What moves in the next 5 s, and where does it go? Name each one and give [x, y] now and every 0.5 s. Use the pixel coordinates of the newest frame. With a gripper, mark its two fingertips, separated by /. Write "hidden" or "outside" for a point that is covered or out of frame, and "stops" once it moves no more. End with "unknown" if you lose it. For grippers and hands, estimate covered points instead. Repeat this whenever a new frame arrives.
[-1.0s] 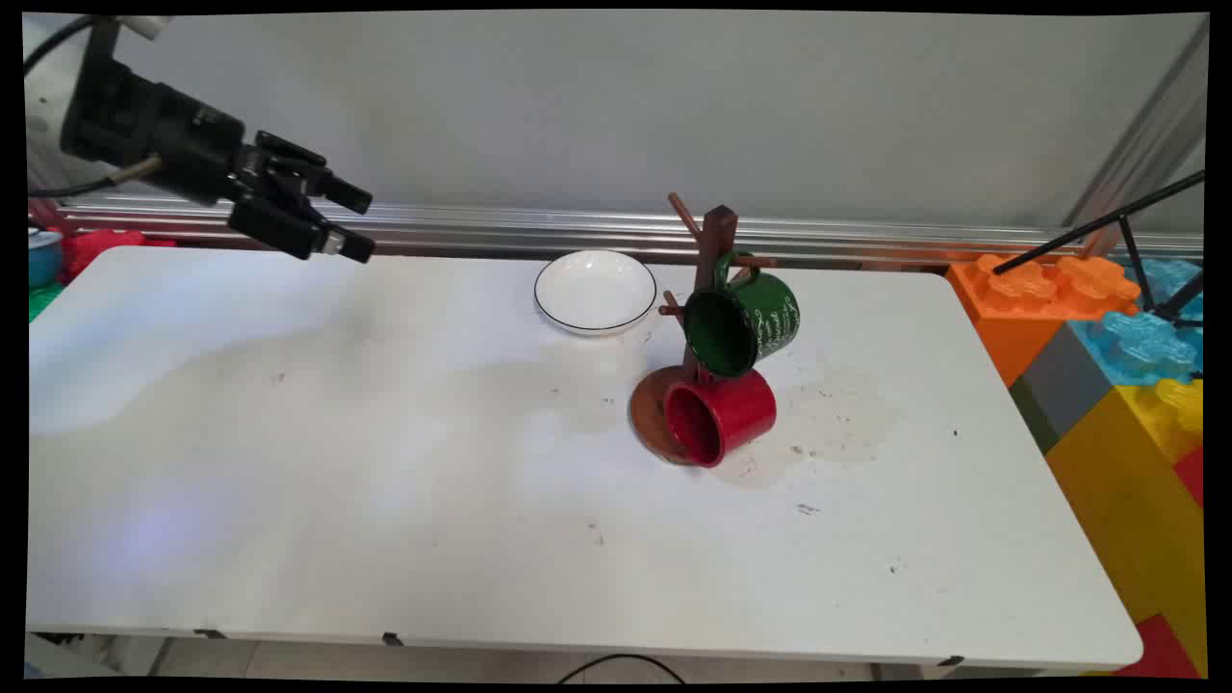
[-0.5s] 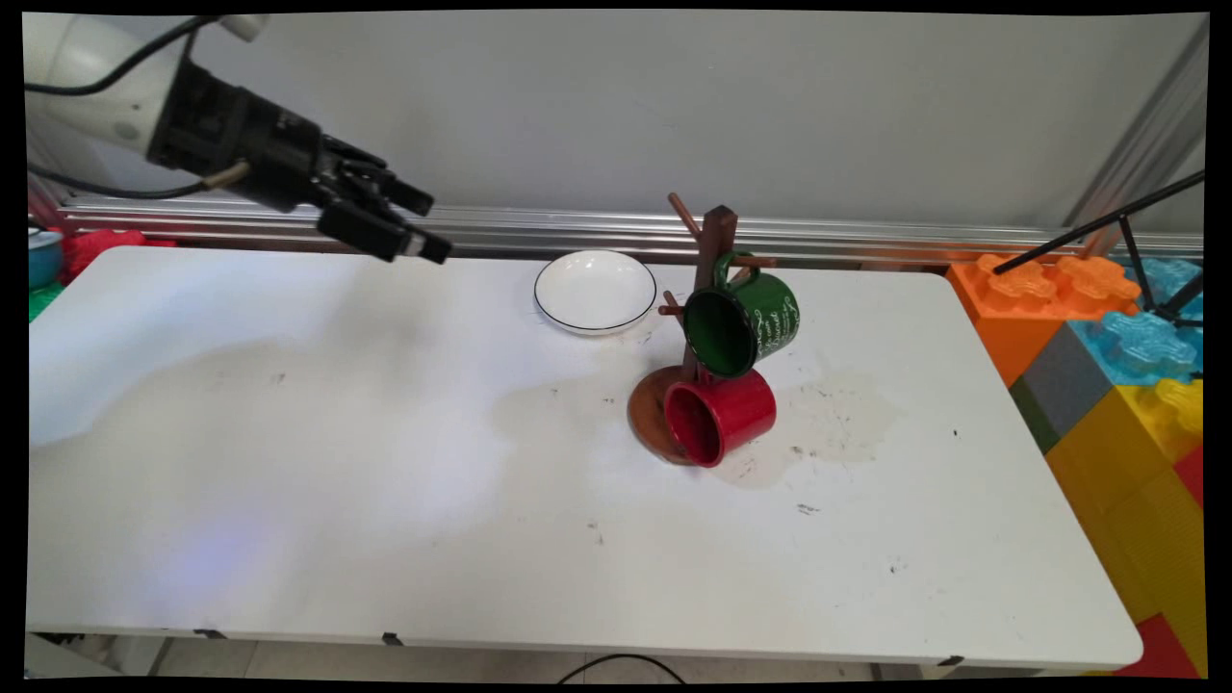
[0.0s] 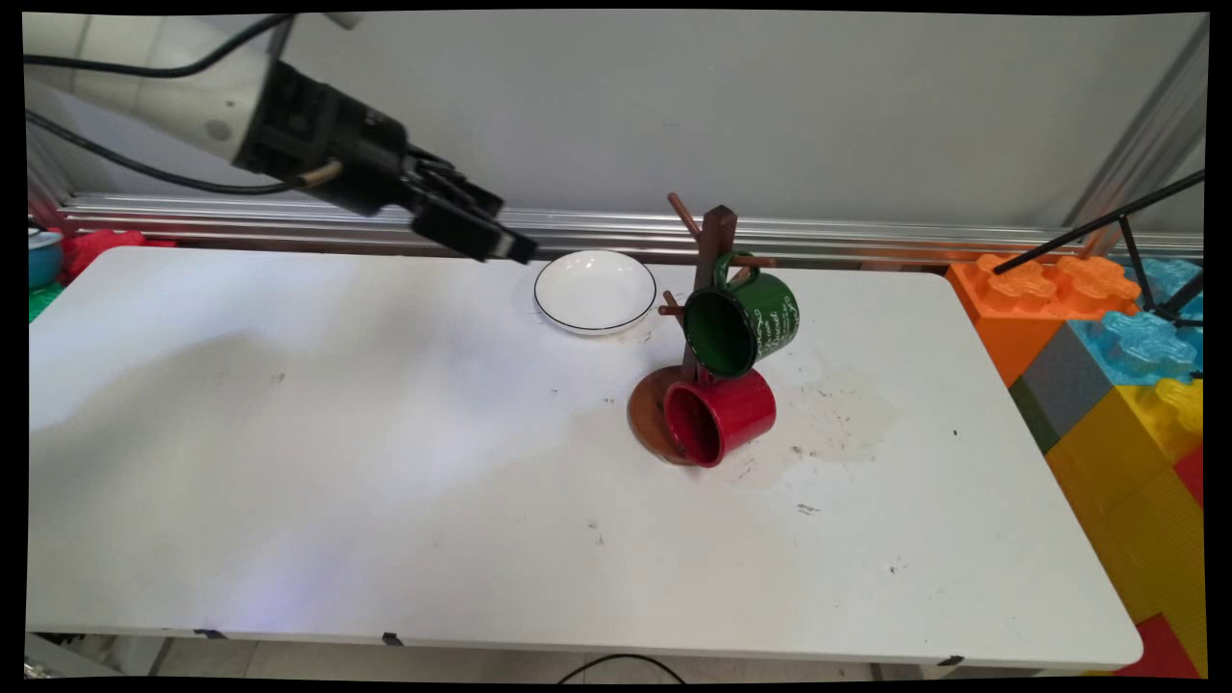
black robot gripper: [531, 252]/[500, 206] [631, 273]/[594, 238] [697, 294]/[658, 265] [735, 312]/[699, 285] [757, 329]/[722, 300] [771, 347]/[738, 315] [795, 352]/[757, 321] [812, 354]/[767, 319] [803, 350]/[770, 323] [781, 345]/[770, 331] [778, 345]/[767, 331]

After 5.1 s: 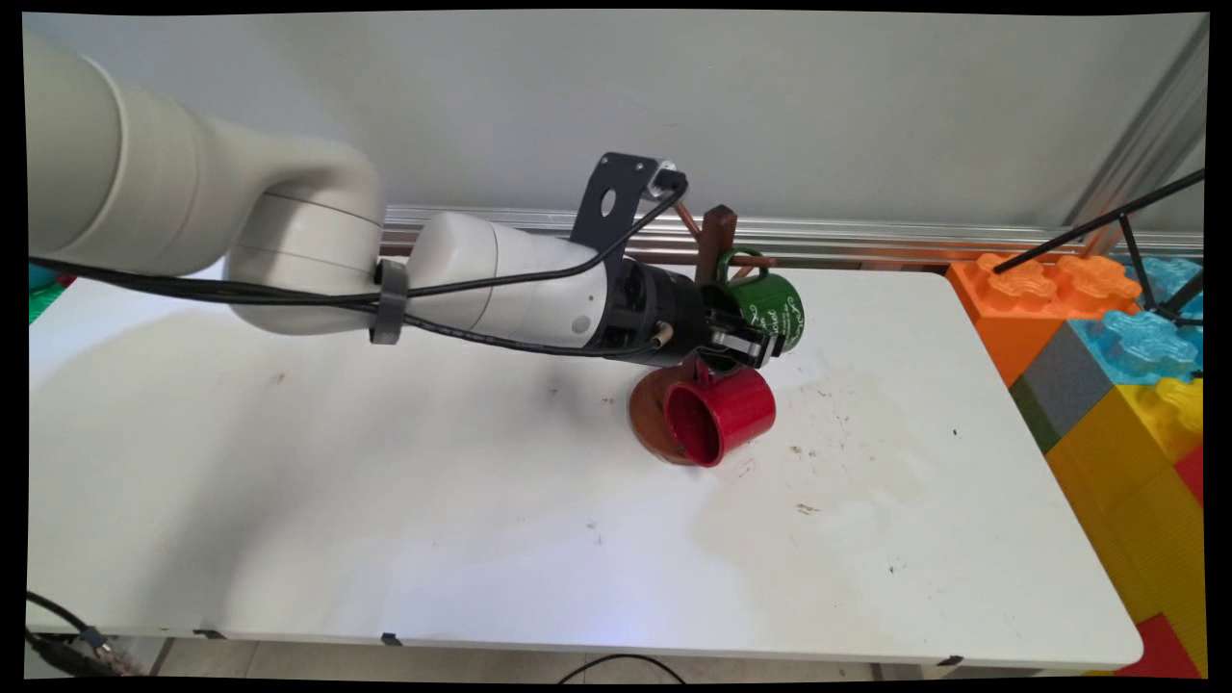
green mug with white lettering: [749, 318] [760, 321] [773, 314] [770, 295] [728, 267] [642, 232] [540, 237] [492, 260] [486, 295] [504, 329] [518, 351]
black robot gripper: [778, 345]/[766, 331] [792, 346]/[779, 333] [807, 338]/[793, 326] [803, 321]/[791, 309] [753, 297]/[745, 283] [651, 268]/[650, 252] [536, 272]/[541, 258] [482, 294]/[491, 282] [475, 327]/[485, 316] [494, 358]/[504, 346] [512, 380]/[520, 368]

